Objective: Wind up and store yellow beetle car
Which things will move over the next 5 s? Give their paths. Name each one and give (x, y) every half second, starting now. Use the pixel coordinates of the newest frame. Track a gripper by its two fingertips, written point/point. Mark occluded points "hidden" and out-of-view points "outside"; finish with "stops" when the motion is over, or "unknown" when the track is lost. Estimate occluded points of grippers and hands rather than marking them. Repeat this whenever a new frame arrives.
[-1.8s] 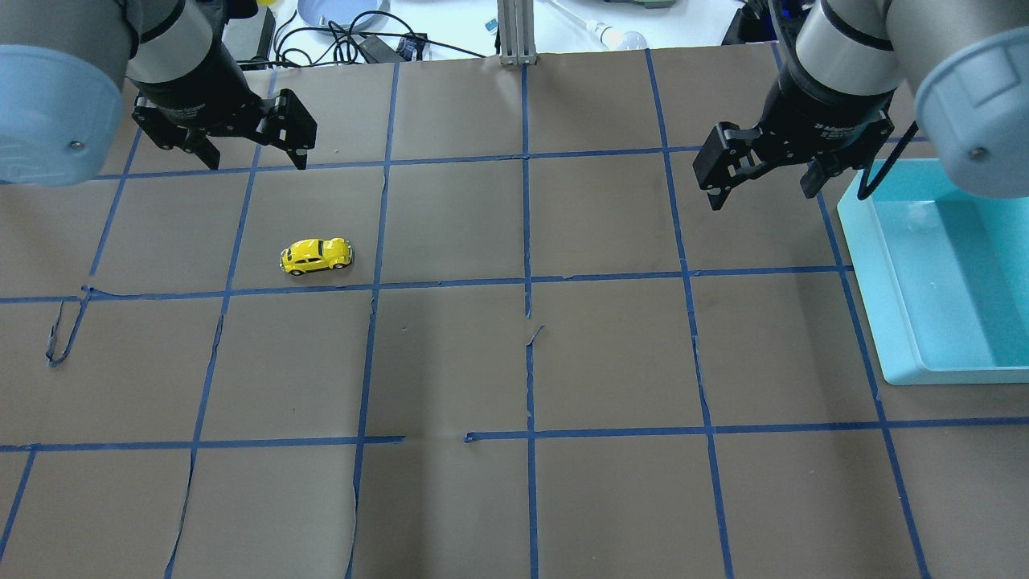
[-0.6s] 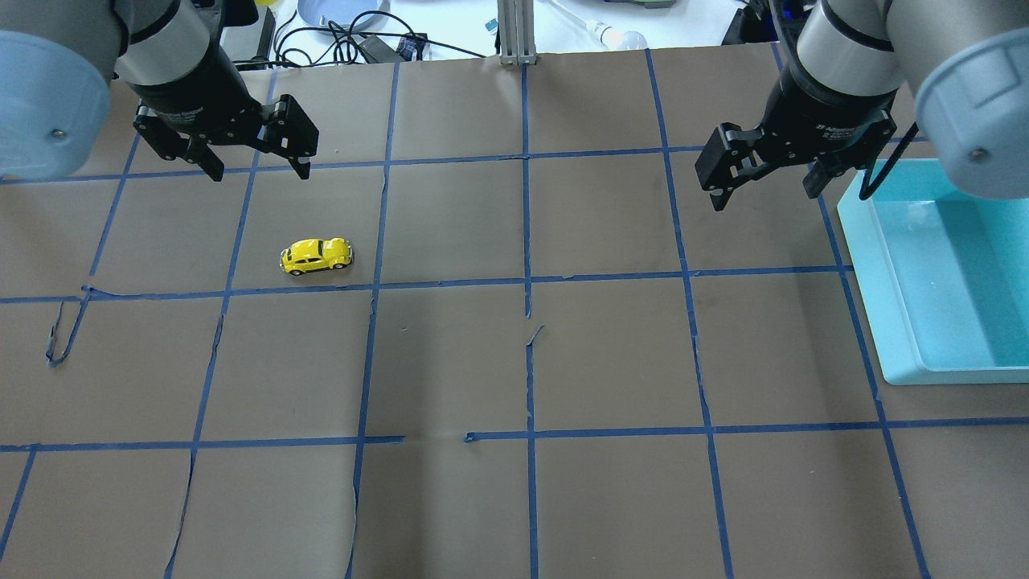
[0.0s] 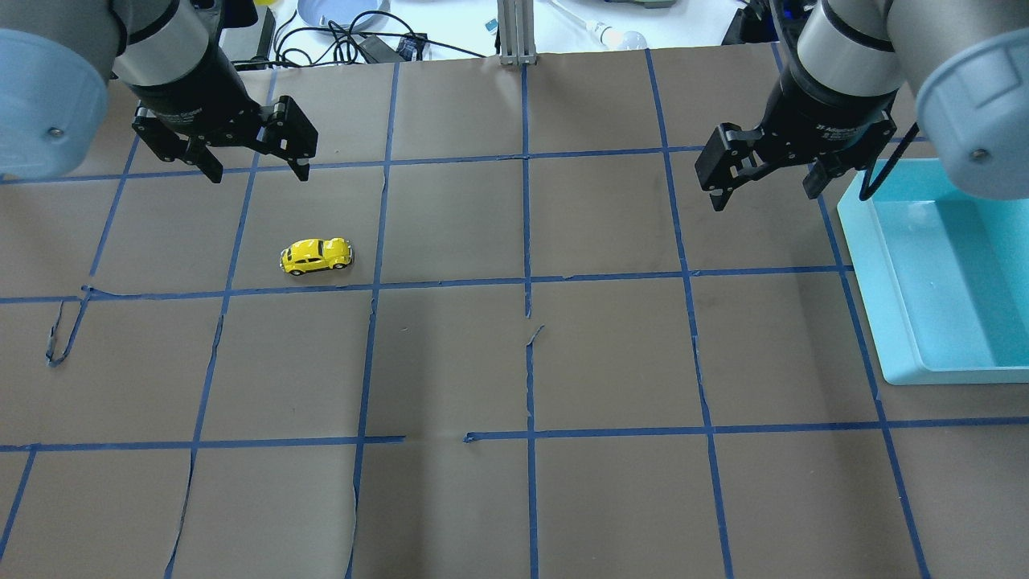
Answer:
robot's left gripper: (226, 172)/(306, 170) (225, 173)/(305, 171) (223, 175)/(302, 173) (220, 174)/(300, 172) (220, 174)/(300, 171) (219, 173)/(299, 170) (219, 172)/(299, 170) (218, 172)/(298, 169) (217, 172)/(297, 170) (224, 159)/(298, 171) (261, 155)/(310, 192)

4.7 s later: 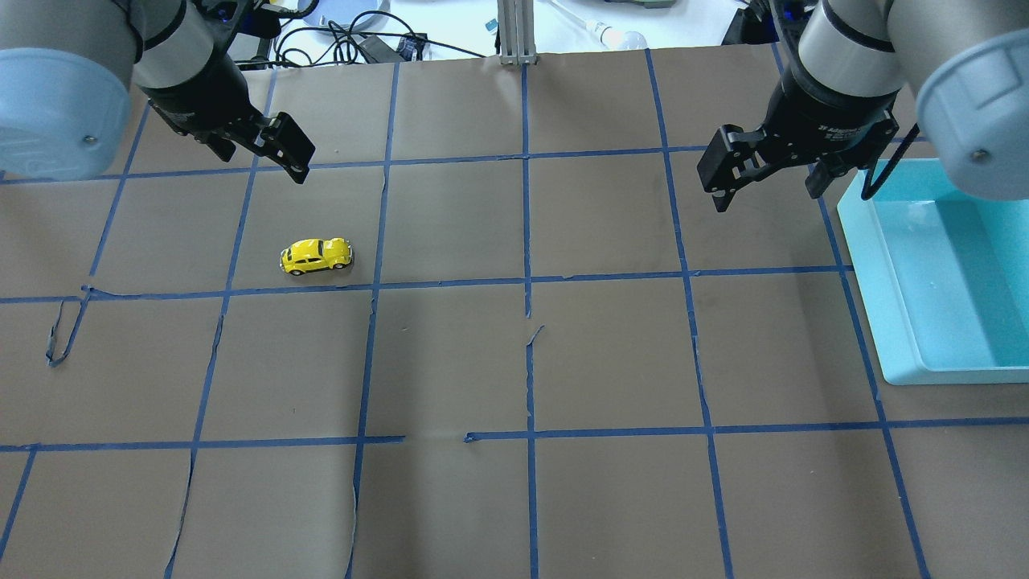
yellow beetle toy car: (317, 256) (317, 256) (317, 256) (317, 256) (317, 256) (317, 256) (316, 256) (314, 257) (300, 258) (280, 260) (267, 262)
robot's left gripper: (237, 153)/(305, 173) (271, 161)/(303, 208) (283, 184)/(277, 235) (289, 194)/(283, 239) (300, 220)/(297, 264) (311, 227)/(309, 269) (317, 239)/(315, 267) (314, 244)/(311, 266) (295, 244)/(292, 266) (282, 247)/(280, 269) (271, 249)/(267, 271)

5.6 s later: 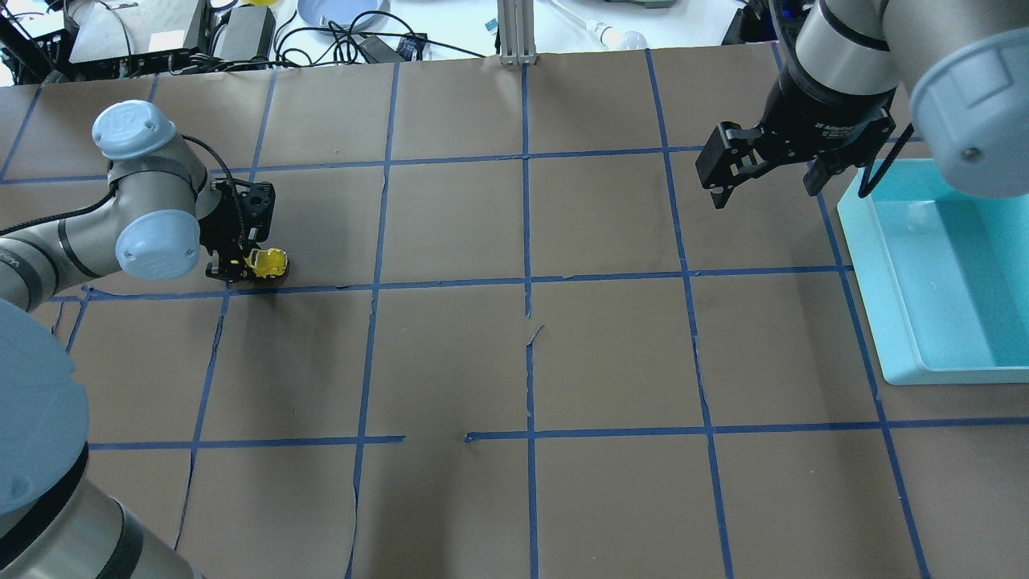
yellow beetle toy car: (252, 264) (252, 264) (348, 258) (478, 250) (644, 240) (750, 233) (778, 232) stops
robot's left gripper: (255, 251)/(251, 273) (248, 250)/(244, 273) (244, 232)/(236, 279) (242, 229)/(234, 276) (240, 226)/(233, 273) (243, 223)/(243, 271) (229, 208)/(248, 253) (233, 190)/(282, 220) (223, 185)/(295, 190) (203, 193)/(285, 181) (231, 194)/(312, 178)
robot's right gripper: (720, 200)/(805, 188) (720, 201)/(805, 189) (721, 199)/(805, 187) (720, 198)/(804, 187) (724, 198)/(809, 187) (748, 201)/(831, 185) (759, 197)/(816, 156) (793, 208)/(818, 158) (781, 213)/(791, 164) (780, 225)/(781, 178) (788, 250)/(788, 205)

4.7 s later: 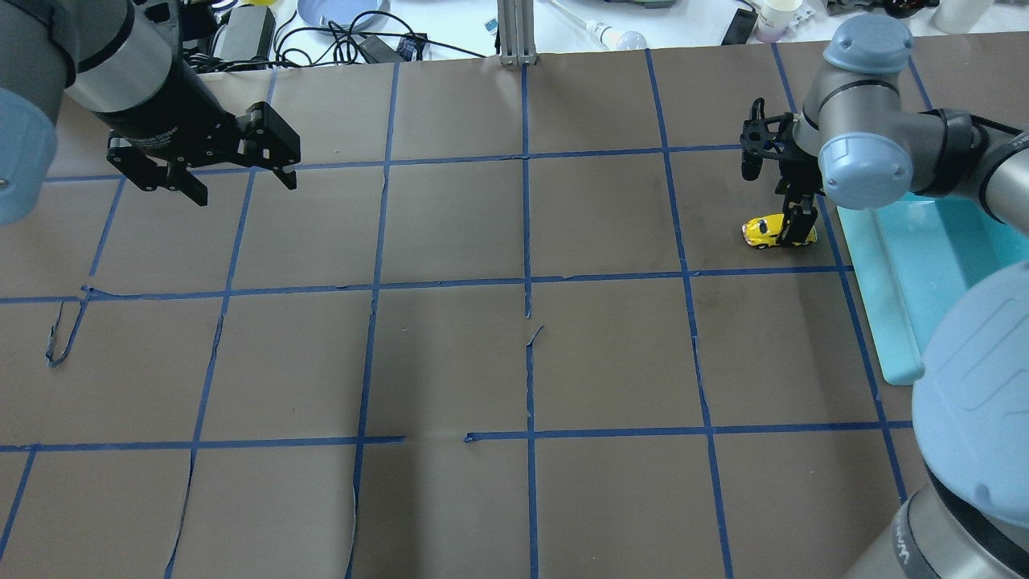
yellow beetle toy car: (780, 232) (779, 233) (779, 234) (778, 235) (788, 197) (829, 157) (939, 188) (945, 227) (944, 266) (932, 280) (931, 283)
robot's right gripper: (782, 235)/(783, 189) (788, 254)/(789, 209) (788, 253)/(786, 209) (782, 249)/(781, 216) (789, 212)/(789, 189) (831, 169)/(830, 142) (950, 194)/(941, 168) (969, 240)/(956, 215) (960, 272)/(949, 249) (950, 290)/(935, 258) (994, 256)/(987, 203)

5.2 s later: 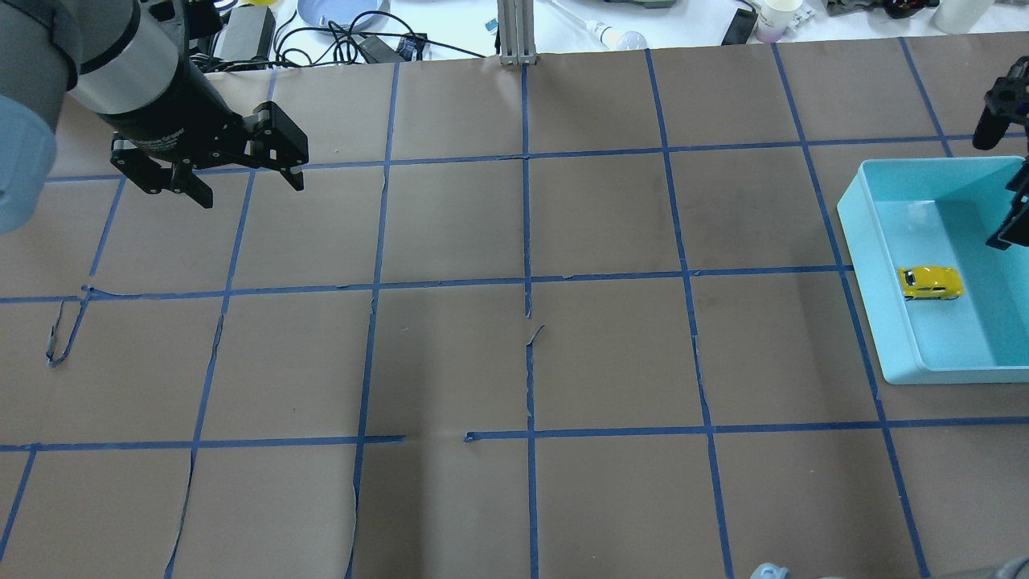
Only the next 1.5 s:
robot's right gripper: (998, 242)/(1014, 189) (919, 202)/(988, 175) (821, 162)/(908, 163) (713, 178)/(799, 180)

